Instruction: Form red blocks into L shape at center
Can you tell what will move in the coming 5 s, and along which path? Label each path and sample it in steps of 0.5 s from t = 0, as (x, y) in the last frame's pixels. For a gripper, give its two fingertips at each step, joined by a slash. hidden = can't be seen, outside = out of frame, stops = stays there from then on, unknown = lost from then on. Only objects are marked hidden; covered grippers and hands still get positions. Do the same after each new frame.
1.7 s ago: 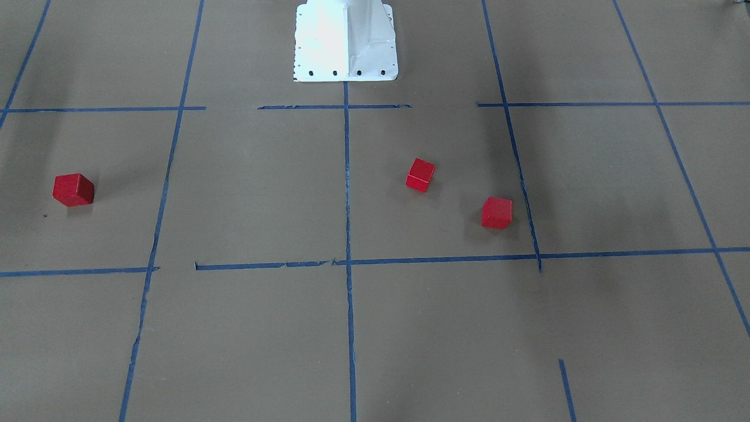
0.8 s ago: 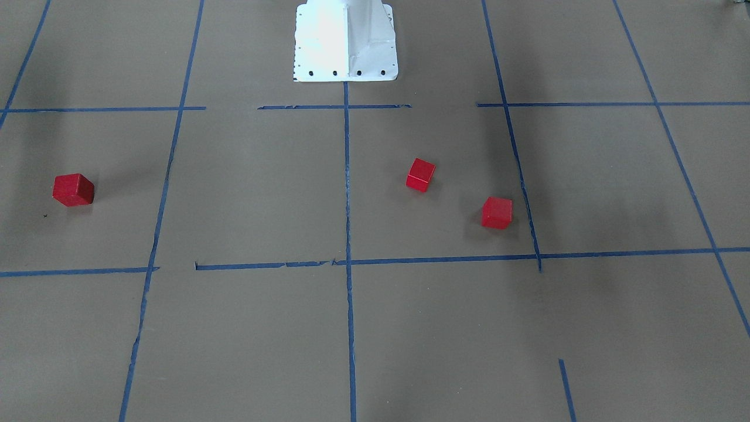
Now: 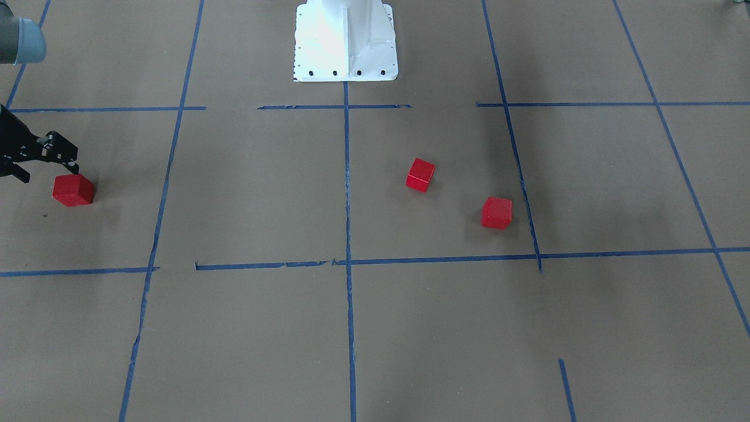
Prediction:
red block: (74, 190) (75, 190) (76, 190) (77, 190) (120, 193) (173, 194) (246, 187) (319, 180) (350, 177) stops
robot's right gripper: (75, 173)/(29, 180) (89, 182)/(45, 188) (94, 189)/(50, 195) (97, 195)/(67, 200) (107, 192)/(81, 198) (211, 199)/(187, 209) (315, 189)/(291, 193) (365, 186)/(342, 186) (362, 185)/(339, 185) stops

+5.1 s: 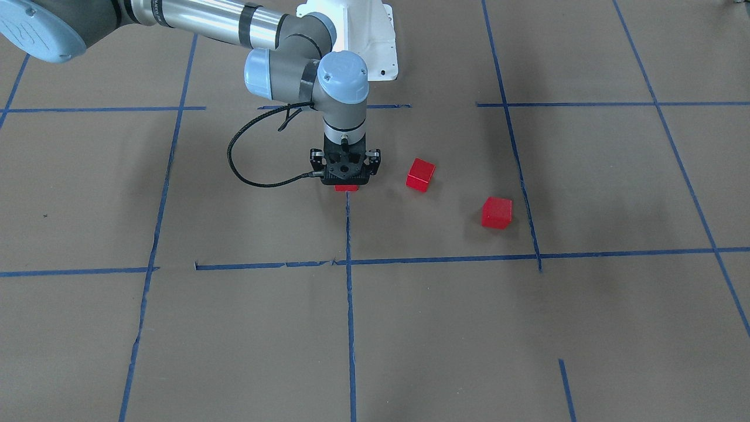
robot's left gripper: outside outside outside outside/(749, 95) outside outside/(723, 108) (647, 135)/(604, 117) (524, 145)/(481, 132) (463, 160)/(422, 148) (450, 179)/(412, 167) (439, 180)/(402, 169)
robot's right gripper: (361, 185)/(333, 185) (367, 181)/(332, 182) (356, 172)/(311, 174) (252, 207)/(200, 214) (72, 210)/(13, 226) outside outside stops

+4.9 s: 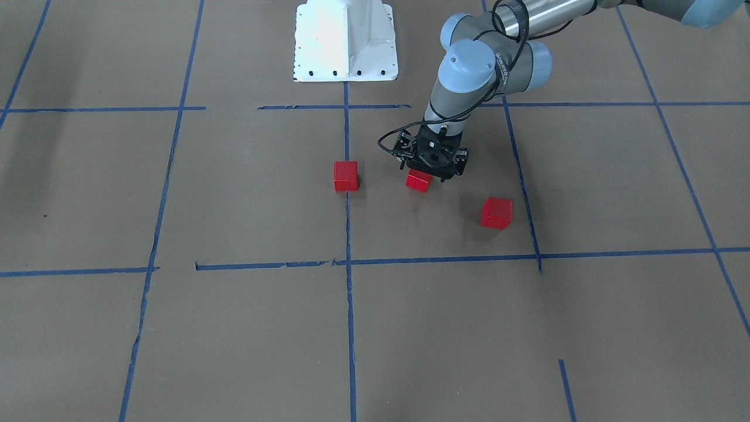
red block: (421, 175) (411, 182) (401, 189) (392, 195) (366, 202) (347, 206) (346, 203) (345, 203) (345, 203) (346, 202) (348, 197)
robot's left gripper: (441, 180)/(404, 169) (431, 181)/(405, 173) (431, 184)/(409, 180) (407, 194)/(383, 194) (369, 211)/(345, 213) (357, 206)/(333, 207) (357, 204)/(334, 205) (355, 202)/(332, 203) (355, 203)/(332, 205) (356, 203)/(333, 205) (360, 198)/(337, 199)

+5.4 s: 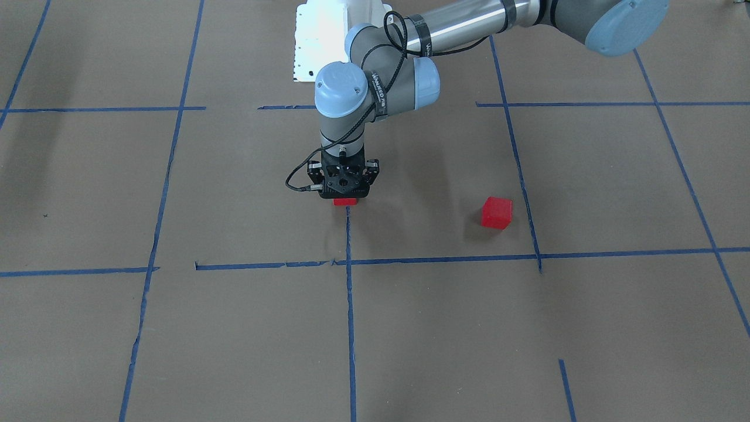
robot's left gripper: (356, 193)/(333, 193) (354, 190)/(331, 191) (355, 191)/(332, 191) (357, 191)/(333, 191) (361, 188)/(323, 188) (367, 187)/(325, 186) (438, 200)/(395, 194) (495, 208)/(452, 203) (511, 213)/(469, 205) (517, 214)/(476, 207) (520, 216)/(479, 210)

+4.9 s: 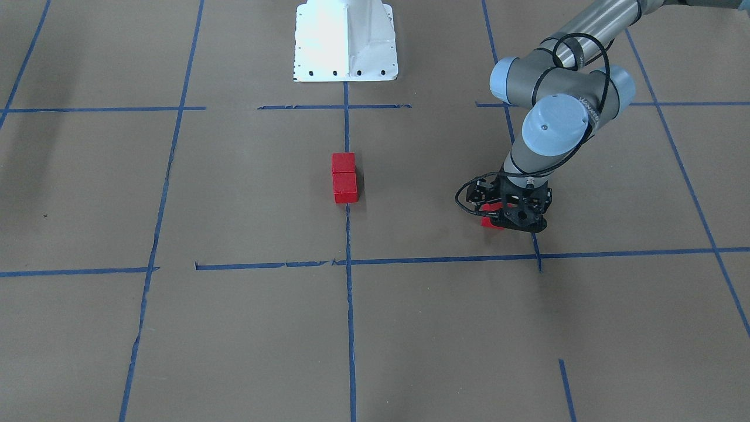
red block: (497, 212) (497, 212) (496, 213) (495, 214) (478, 207) (452, 195) (425, 183) (406, 184) (388, 187) (373, 188) (372, 187)
robot's left gripper: (519, 216)/(478, 209) (520, 219)/(480, 212) (517, 220)/(480, 215) (506, 222)/(482, 218) (496, 208)/(471, 210) (475, 183)/(456, 196) (434, 175)/(429, 196) (399, 175)/(398, 197) (384, 176)/(383, 198) (377, 182)/(378, 203) (374, 180)/(376, 201)

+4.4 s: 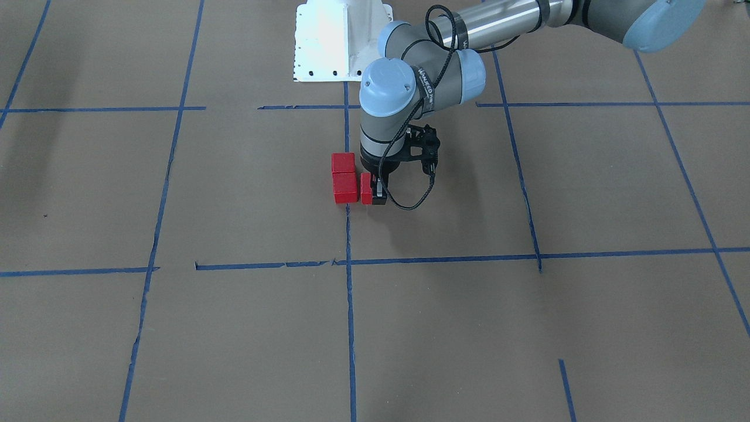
robot's left gripper: (378, 181)/(377, 202) (375, 181)/(377, 202) (372, 176)/(374, 197) (372, 178)/(373, 199) (372, 179)/(374, 200) (372, 179)/(374, 200) (372, 180)/(374, 200) (373, 171)/(372, 205) (377, 168)/(374, 203) (407, 144)/(393, 180) (482, 141)/(452, 163)

